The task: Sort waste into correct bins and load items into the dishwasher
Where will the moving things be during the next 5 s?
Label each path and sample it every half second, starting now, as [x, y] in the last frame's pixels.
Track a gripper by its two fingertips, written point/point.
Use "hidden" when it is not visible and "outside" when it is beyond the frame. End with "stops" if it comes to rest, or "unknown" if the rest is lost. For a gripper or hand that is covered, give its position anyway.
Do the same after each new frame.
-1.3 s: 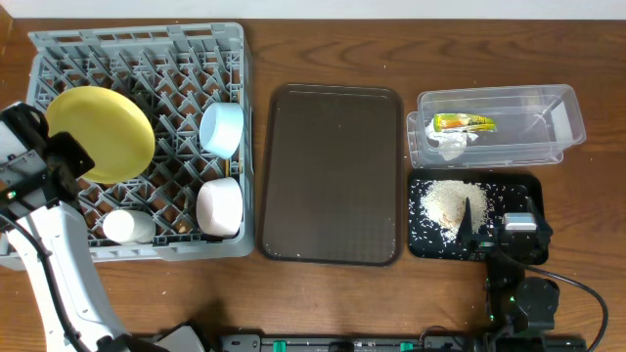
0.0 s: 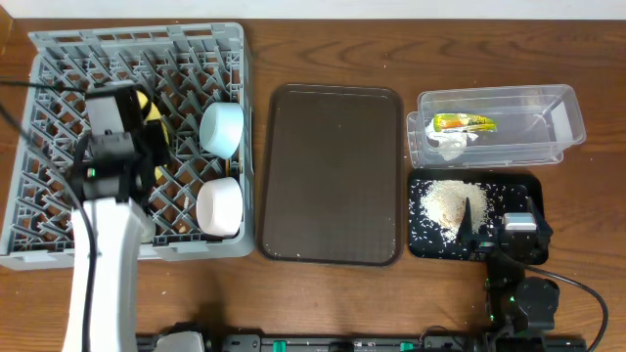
left gripper: [155, 153]/[166, 149] [202, 154]/[215, 152] [241, 156]/[255, 156] [241, 166]/[255, 166] [239, 172]/[253, 172] [218, 169]/[246, 170] [178, 201]/[231, 202] [161, 212]/[223, 212] [165, 180]/[228, 179] [170, 171]/[232, 169] [172, 181]/[233, 181]

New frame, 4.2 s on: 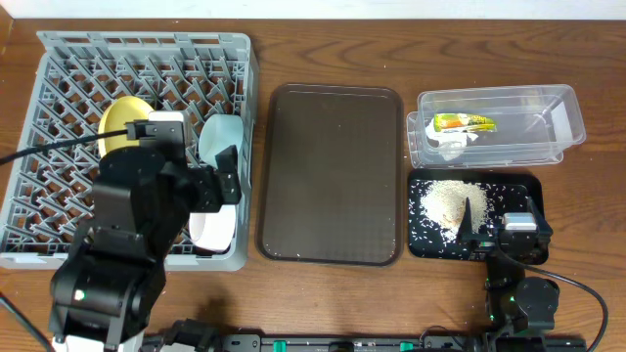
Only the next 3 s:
left gripper: [168, 164]/[231, 162] [170, 175]/[232, 174] [173, 185]/[233, 186] [178, 194]/[237, 195] [186, 198]/[242, 200] stops

